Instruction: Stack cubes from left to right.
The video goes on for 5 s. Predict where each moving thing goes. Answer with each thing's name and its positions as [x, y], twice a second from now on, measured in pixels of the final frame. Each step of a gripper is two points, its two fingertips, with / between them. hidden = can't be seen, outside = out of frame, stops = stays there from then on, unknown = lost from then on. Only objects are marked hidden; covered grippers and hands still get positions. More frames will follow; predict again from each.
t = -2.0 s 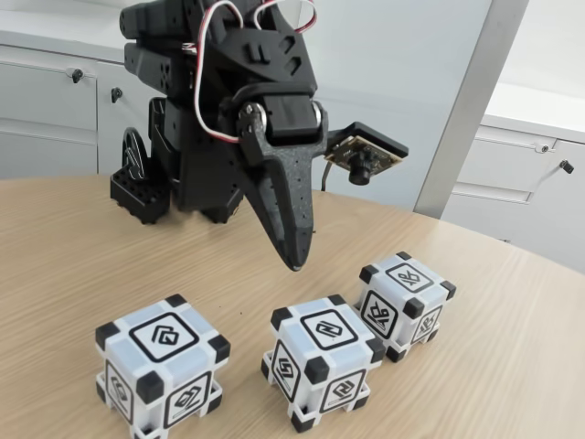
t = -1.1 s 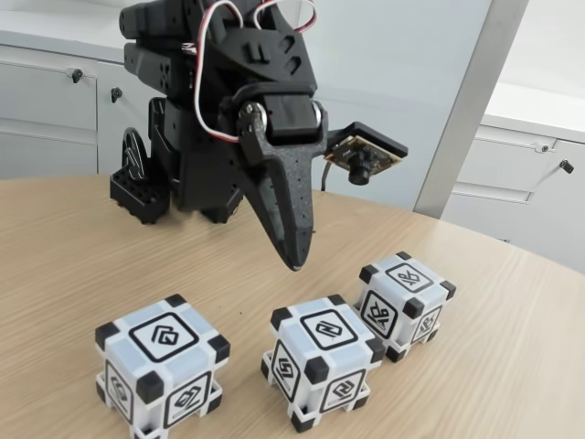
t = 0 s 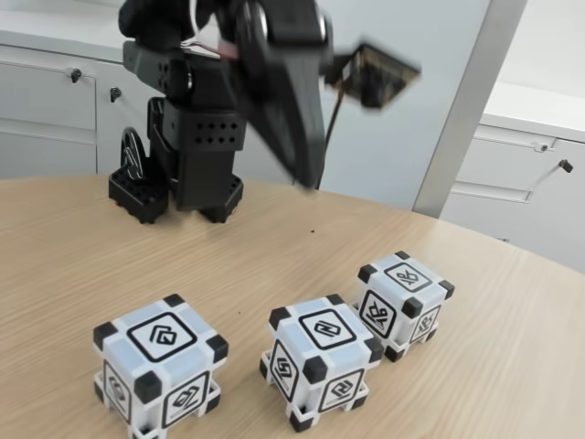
white cube with crossed-line symbol: [404, 305] [404, 305] [404, 305] [404, 305] [404, 305] [404, 305] [404, 305] [403, 305] [402, 305] [395, 299] [394, 298]
black robot gripper: [307, 187]/[312, 187] outside [369, 147]/[474, 127] [370, 175]/[487, 180] [372, 201]/[497, 228] [378, 219]/[495, 254] [383, 237]/[492, 281] [382, 255]/[478, 309] [370, 273]/[445, 339] [380, 256]/[468, 312] [376, 256]/[463, 314]

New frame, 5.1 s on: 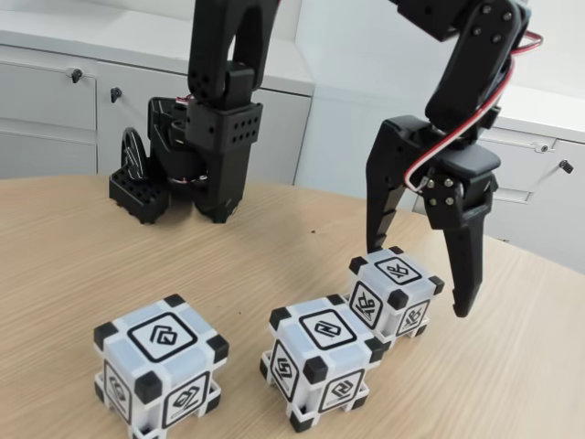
white cube with crossed-line symbol: [394, 298] [396, 300] [397, 301] [397, 301] [417, 267] [329, 277] [247, 275] [187, 264] [174, 265] [174, 279] [173, 292]
black robot gripper: [374, 257]/[461, 316] [367, 263]/[447, 330] [367, 263]/[423, 317] [367, 263]/[422, 316] [380, 230]/[451, 270] [299, 232]/[353, 270] [233, 232]/[258, 272] [190, 229]/[186, 266] [181, 233]/[172, 270] [180, 251]/[173, 291] [181, 258]/[177, 303]

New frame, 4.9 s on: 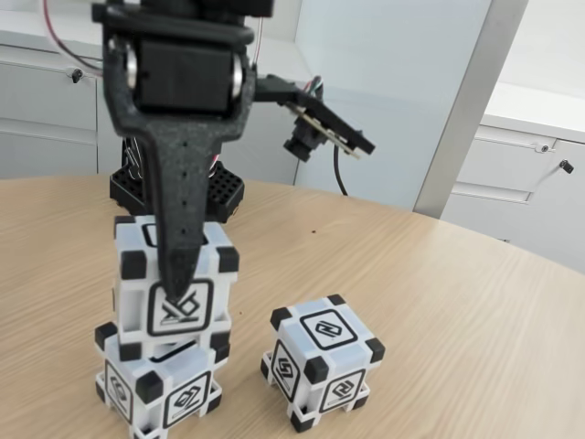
white cube with crossed-line symbol: [175, 286] [169, 302] stops
white cube with S-shaped symbol: [323, 360] [323, 360] [323, 360] [323, 360] [323, 360] [323, 360] [323, 360] [320, 359] [314, 347] [324, 324] [334, 301]
black robot gripper: [181, 258]/[175, 301] [182, 254]/[184, 300] [185, 216]/[187, 247] [222, 174]/[246, 188] [315, 197]/[398, 206] [334, 241]/[429, 279] [293, 272]/[370, 342] [288, 279]/[364, 352] [275, 305]/[336, 384] [285, 284]/[345, 353] [296, 263]/[355, 323]

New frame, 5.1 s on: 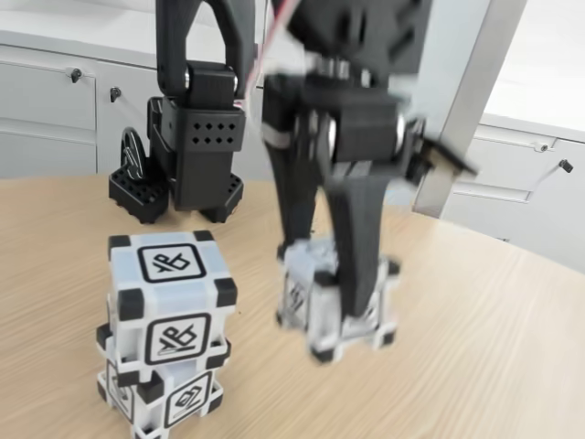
white cube with S-shaped symbol: [336, 296] [349, 134] [269, 117] [213, 123] [145, 118] [154, 119] [180, 127] [182, 145] [181, 151] [178, 180] [171, 188]
black robot gripper: [298, 259]/[356, 316] [297, 108]/[357, 113] [236, 94]/[258, 89] [193, 108]/[196, 112] [143, 99]/[123, 102] [150, 100]/[133, 104] [169, 112]/[163, 117] [171, 131]/[165, 141] [170, 137]/[164, 149] [166, 162]/[156, 182] [165, 168]/[154, 191]

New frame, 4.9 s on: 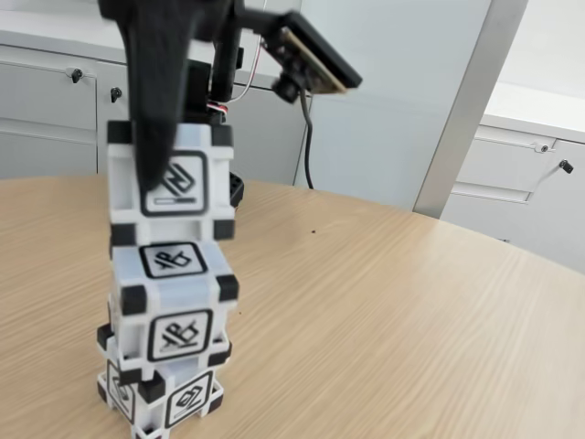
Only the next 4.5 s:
white cube with S-shaped symbol: [171, 185] [169, 200] stops
black robot gripper: [163, 167]/[149, 190] [172, 169]/[172, 196] [175, 106]/[175, 95] [191, 58]/[190, 40] [231, 137]/[233, 126] [272, 216]/[276, 211] [306, 277]/[312, 277] [312, 269]/[318, 269] [306, 276]/[312, 276] [292, 281]/[296, 281]

